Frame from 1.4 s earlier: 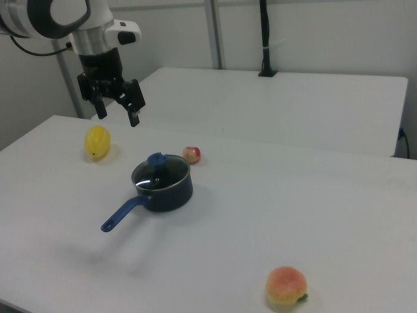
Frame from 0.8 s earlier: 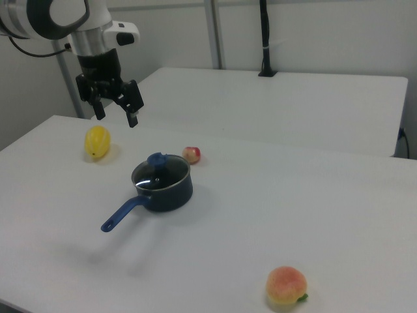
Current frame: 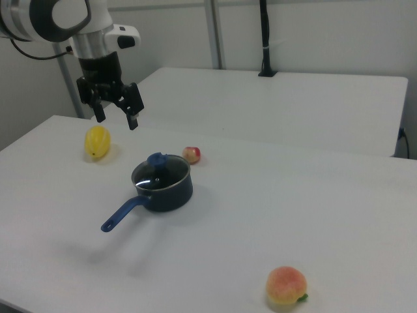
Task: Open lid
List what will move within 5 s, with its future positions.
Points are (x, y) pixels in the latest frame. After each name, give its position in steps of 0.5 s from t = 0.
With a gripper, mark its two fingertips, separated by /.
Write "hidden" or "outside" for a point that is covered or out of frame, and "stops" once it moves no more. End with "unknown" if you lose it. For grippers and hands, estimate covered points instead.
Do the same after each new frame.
glass lid with blue knob: (161, 171) (161, 171) (161, 171) (161, 171) (161, 171) (161, 169) (160, 166) (160, 163) (155, 163) (149, 163) (145, 178)
gripper: (134, 128)/(104, 121) (145, 133)/(117, 126) (164, 134)/(139, 125) (171, 148)/(149, 139) (172, 161)/(152, 153) (170, 165)/(150, 157) (165, 167)/(151, 161) (165, 162)/(151, 157) (164, 143)/(149, 137) (158, 140)/(139, 136) (159, 169)/(135, 167)

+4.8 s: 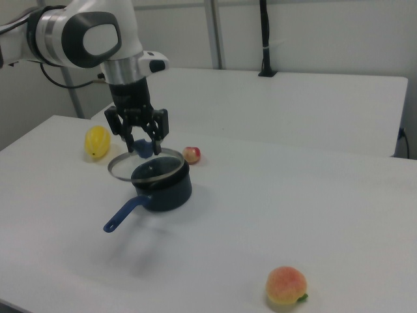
glass lid with blue knob: (146, 163) (144, 198) (145, 224) (150, 237) (155, 250) stops
gripper: (158, 152)/(135, 150) (155, 193)/(130, 190) (161, 221)/(137, 218) (169, 241)/(147, 237) (164, 245)/(144, 239) (164, 246)/(145, 240) (167, 247)/(140, 237) (184, 223)/(155, 213) (183, 166)/(153, 156) (146, 118)/(122, 104) (121, 119)/(96, 108)

